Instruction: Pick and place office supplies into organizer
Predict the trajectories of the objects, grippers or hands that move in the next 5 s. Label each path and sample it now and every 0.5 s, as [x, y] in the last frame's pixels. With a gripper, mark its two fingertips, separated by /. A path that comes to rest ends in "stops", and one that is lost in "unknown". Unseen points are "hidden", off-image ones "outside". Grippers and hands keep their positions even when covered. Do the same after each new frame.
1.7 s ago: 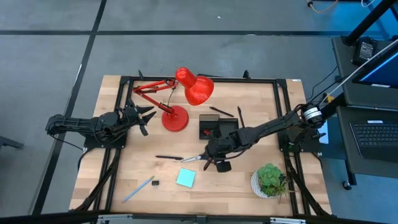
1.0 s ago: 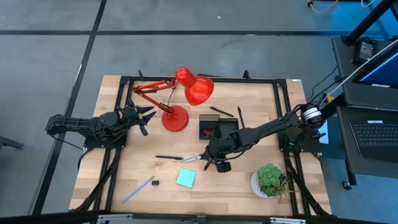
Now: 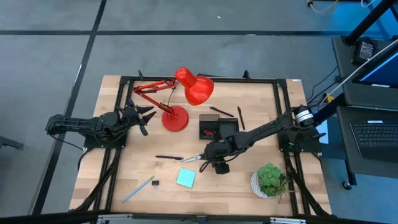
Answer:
scissors with red and black handles: [201, 157] [201, 157] [201, 157] [201, 157] [201, 158] [201, 159] [203, 154] [204, 151] [206, 144] [212, 129] [215, 120]
robot's right gripper: [211, 161]/[210, 153] [213, 159]/[211, 150] [213, 161]/[212, 152] [213, 159]/[213, 153] [213, 158]/[213, 154] [213, 158]/[213, 155] [212, 152]/[212, 149] [214, 152]/[213, 149] [216, 145]/[215, 142] [221, 131]/[220, 128] [225, 119]/[225, 116]

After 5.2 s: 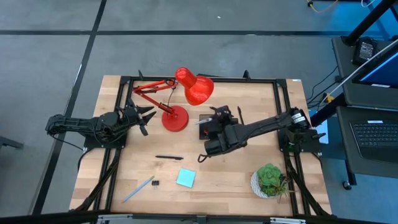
scissors with red and black handles: [215, 118] [217, 113] [224, 112] [220, 116] [218, 115] stops
robot's right gripper: [225, 117]/[224, 114] [226, 112]/[225, 109] [238, 110]/[237, 107] [229, 114]/[227, 111] [228, 110]/[227, 108] [226, 109]/[224, 107] [224, 110]/[222, 108] [223, 112]/[221, 110] stops

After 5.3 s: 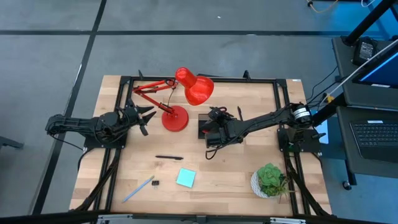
robot's right gripper: [224, 114]/[221, 112] [225, 115]/[220, 111] [224, 116]/[219, 112] [219, 119]/[214, 114] [218, 120]/[215, 111] [232, 120]/[231, 109] [253, 93]/[261, 86] [246, 102]/[253, 98] [243, 106]/[250, 103] [241, 110]/[248, 107] [237, 112]/[244, 109]

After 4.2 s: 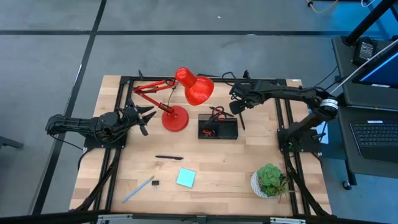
black pen: [241, 118] [241, 118] [241, 118] [242, 118] [242, 118] [243, 118] [243, 117] [242, 113] [239, 105] [231, 99] [221, 108]
robot's right gripper: [242, 107]/[249, 104] [239, 111]/[246, 108] [236, 113]/[243, 110] [236, 114]/[241, 111] [236, 113]/[239, 112] [237, 113]/[238, 112] [237, 111]/[239, 110] [236, 109]/[238, 108] [231, 100]/[233, 98] [228, 89]/[229, 88] [216, 106]/[217, 104]

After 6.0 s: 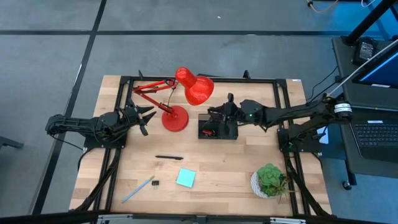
black pen: [212, 118] [209, 121] [207, 123] [207, 123] [206, 124] [205, 124] [205, 124] [205, 124] [205, 124] [205, 124] [200, 124]
robot's right gripper: [208, 113]/[209, 111] [206, 117]/[206, 115] [203, 120]/[203, 118] [203, 121]/[203, 119] [202, 123]/[203, 118] [197, 120]/[198, 115] [209, 117]/[210, 112] [220, 106]/[222, 102] [220, 96]/[222, 92] [221, 102]/[224, 99] [219, 105]/[222, 103]

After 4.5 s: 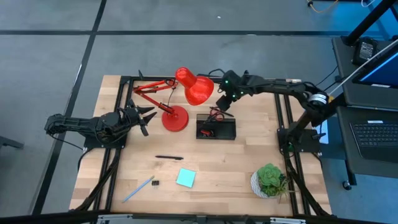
scissors with red and black handles: [214, 116] [209, 112] [208, 114] [206, 119] [204, 123] stops
black pen: [205, 124] [200, 124] [200, 126] [198, 129] [196, 132] stops
black desk organizer: [216, 128] [211, 127] [210, 129] [208, 132] [206, 135] stops
robot's right gripper: [221, 102]/[224, 99] [219, 105]/[222, 103] [217, 107]/[220, 105] [215, 113]/[217, 111] [213, 118]/[216, 116] [214, 115]/[217, 112] [216, 107]/[218, 104] [216, 107]/[219, 100] [217, 104]/[220, 98] [217, 106]/[219, 100] [214, 111]/[216, 105]

